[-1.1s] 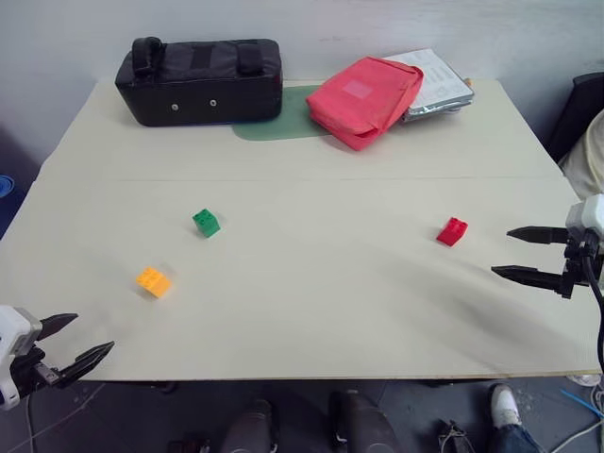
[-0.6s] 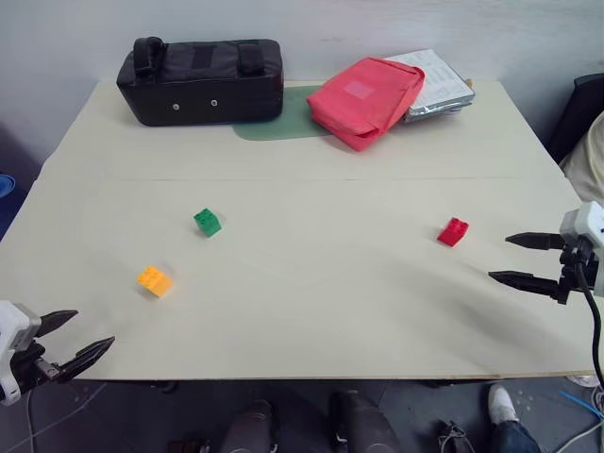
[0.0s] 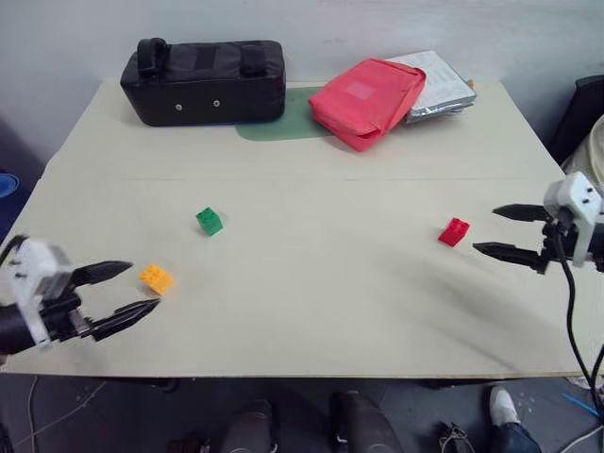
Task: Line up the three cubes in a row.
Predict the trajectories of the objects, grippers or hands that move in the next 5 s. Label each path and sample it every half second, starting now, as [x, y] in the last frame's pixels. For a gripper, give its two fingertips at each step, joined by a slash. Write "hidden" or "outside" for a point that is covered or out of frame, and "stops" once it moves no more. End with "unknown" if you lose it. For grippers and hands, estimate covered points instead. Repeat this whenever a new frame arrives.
red cube: [453, 231] [451, 231] [436, 249] [388, 313] [375, 314] stops
green cube: [208, 222] [208, 222] [208, 222] [208, 222] [208, 222] [208, 222] [208, 222] [208, 222] [208, 222] [212, 217] [252, 247]
left gripper: [133, 264]/[160, 300] [202, 254]/[214, 302] [242, 258]/[243, 313] [258, 287]/[248, 346] [265, 285]/[251, 344] [249, 278]/[244, 332] [180, 268]/[199, 310] [125, 238]/[156, 270] [194, 201]/[215, 225] [206, 204]/[222, 221] [248, 238]/[256, 257]
right gripper: [492, 210]/[473, 245] [465, 216]/[448, 241] [434, 239]/[424, 259] [381, 300]/[384, 327] [368, 302]/[371, 327] [366, 284]/[371, 323] [379, 240]/[385, 294] [382, 219]/[387, 273] [383, 220]/[381, 274] [382, 226]/[378, 281] [395, 253]/[395, 309]

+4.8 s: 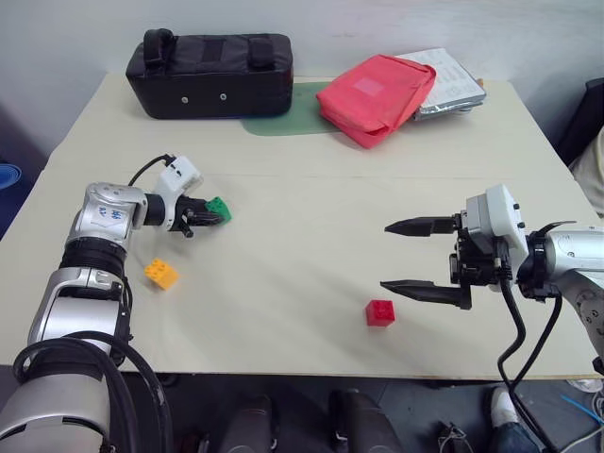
green cube: [218, 210] [292, 290] [298, 299] [303, 306] [300, 307] stops
yellow cube: [155, 279] hidden hidden [155, 279] [155, 279] [155, 279] [155, 279] [155, 279] [152, 277] [226, 288] [225, 302]
left gripper: [211, 204]/[224, 218] [291, 277]/[293, 301] [296, 287]/[298, 310] [300, 294]/[302, 317] [228, 275]/[242, 300] [157, 255]/[183, 284] [110, 276]/[141, 301] [136, 266]/[164, 289] [144, 267]/[164, 279] [227, 275]/[234, 300] [229, 289]/[227, 314]
right gripper: [384, 229]/[380, 283] [407, 280]/[412, 338] [403, 286]/[409, 344] [398, 289]/[406, 346] [388, 267]/[396, 324] [378, 246]/[386, 301] [372, 237]/[380, 291] [368, 239]/[375, 292] [368, 236]/[373, 290] [373, 246]/[378, 300] [379, 252]/[383, 308]

